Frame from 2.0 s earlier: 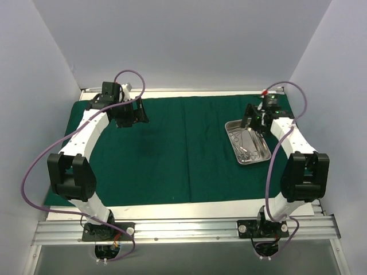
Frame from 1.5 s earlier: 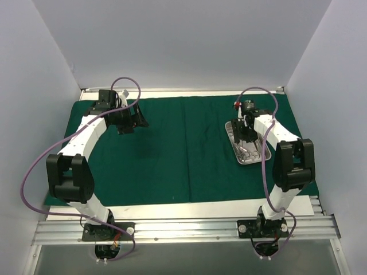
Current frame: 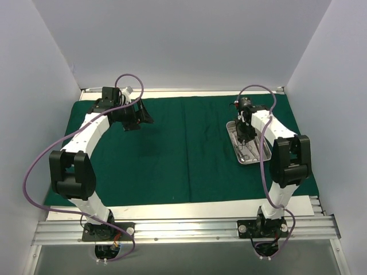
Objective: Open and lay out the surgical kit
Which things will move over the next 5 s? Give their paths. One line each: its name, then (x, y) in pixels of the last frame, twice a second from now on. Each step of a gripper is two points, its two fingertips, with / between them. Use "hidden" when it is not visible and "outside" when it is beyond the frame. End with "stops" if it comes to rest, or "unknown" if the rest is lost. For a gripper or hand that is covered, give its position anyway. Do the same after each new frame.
steel ring-handled forceps: (244, 144) (237, 137) (212, 133) (188, 144) (188, 144) (188, 144) (188, 144) (188, 144) (189, 144) (189, 140) (184, 136)
left gripper: (153, 122)/(140, 128) (166, 123)/(155, 128) (180, 126)/(171, 131) (177, 133)/(169, 137) (175, 137)/(167, 140) (181, 146)/(176, 150) (183, 148)/(179, 152) (185, 148)/(182, 152) (185, 149)/(183, 151) (185, 146)/(184, 148) (180, 142)/(178, 144)
right gripper: (240, 143)/(244, 143) (234, 139)/(237, 140) (209, 135)/(212, 136) (192, 133)/(198, 135) (195, 133)/(202, 134) (219, 130)/(226, 132) (225, 131)/(232, 133) (226, 133)/(233, 136) stops

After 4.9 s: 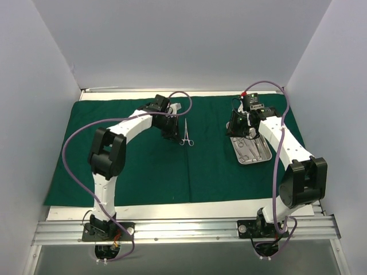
steel ring-handled forceps: (186, 135) (169, 144) (159, 152) (159, 156) stops
steel ring-handled forceps: (245, 147) (245, 147) (245, 147) (245, 147) (244, 142) (243, 138) (242, 138) (242, 138) (242, 139) stops
left gripper: (182, 141)/(181, 143) (165, 150)/(163, 152) (155, 158)/(153, 160) (156, 162)/(153, 164) (158, 153)/(152, 156) (160, 146)/(150, 150) (160, 147)/(150, 150) (158, 145)/(149, 148) (161, 142)/(151, 145) (165, 137)/(156, 140) (171, 136)/(162, 139)
right gripper: (226, 135)/(233, 137) (225, 136)/(232, 138) (223, 136)/(231, 138) (224, 136)/(232, 138) (235, 133)/(242, 135) (245, 129)/(251, 133) (242, 129)/(248, 132) (242, 129)/(247, 132) (245, 130)/(250, 133) (248, 130)/(253, 131) (242, 130)/(248, 133)

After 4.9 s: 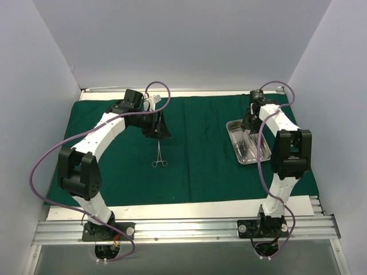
right gripper: (243, 130)/(249, 133) (237, 131)/(243, 134) (232, 131)/(239, 134) (233, 132)/(240, 134) (235, 132)/(241, 135) (240, 133)/(245, 135) (243, 131)/(249, 133) (239, 145)/(245, 149) (236, 146)/(243, 150) (234, 146)/(241, 150) (237, 145)/(243, 149)

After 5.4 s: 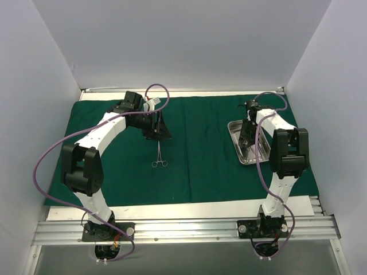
right gripper: (240, 144)/(245, 148) (243, 140)/(248, 141) (244, 136)/(250, 138) (244, 135)/(250, 138) (246, 134)/(251, 137) (247, 133)/(252, 136) (248, 134)/(252, 136) (247, 136)/(252, 138) (242, 141)/(248, 145) (238, 145)/(245, 150) (241, 143)/(247, 147)

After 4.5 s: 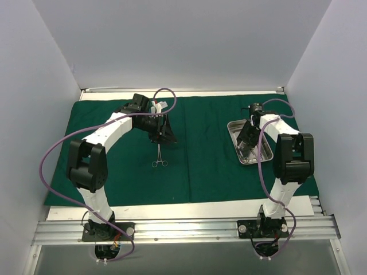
steel ring-handled forceps: (247, 142) (247, 142) (247, 142) (247, 142) (243, 138) (236, 133) (225, 127) (195, 124) (184, 126) (178, 128) (174, 129)
left gripper: (177, 142)/(168, 144) (177, 142)/(168, 145) (177, 141)/(167, 144) (175, 141)/(166, 144) (176, 139)/(167, 142) (178, 135)/(169, 139) (180, 130)/(171, 135) (182, 124)/(174, 130) (182, 123)/(175, 129) (180, 122)/(174, 128) (174, 125)/(172, 127)
right gripper: (238, 145)/(245, 150) (241, 143)/(247, 147) (243, 142)/(248, 146) (244, 145)/(248, 148) (241, 144)/(244, 146) (235, 140)/(238, 142) (224, 136)/(227, 137) (195, 133)/(198, 135) (185, 135)/(187, 136) (180, 136)/(184, 137) (177, 136)/(186, 137)

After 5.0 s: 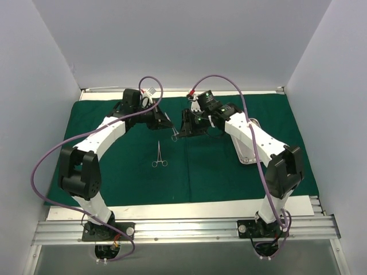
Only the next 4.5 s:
steel ring-handled forceps: (174, 129) (154, 143) (142, 152) (144, 155) (146, 157) (146, 157) stops
left gripper: (174, 125)/(171, 127) (155, 138)/(152, 140) (144, 147)/(141, 148) (146, 150)/(143, 151) (147, 151)/(145, 153) (148, 152)/(145, 153) (147, 152)/(144, 154) (147, 153)/(144, 155) (147, 154)/(142, 155) (146, 154)/(140, 156)
right gripper: (177, 136)/(186, 137) (191, 141)/(200, 141) (198, 144)/(207, 144) (199, 145)/(208, 145) (199, 146)/(208, 146) stops

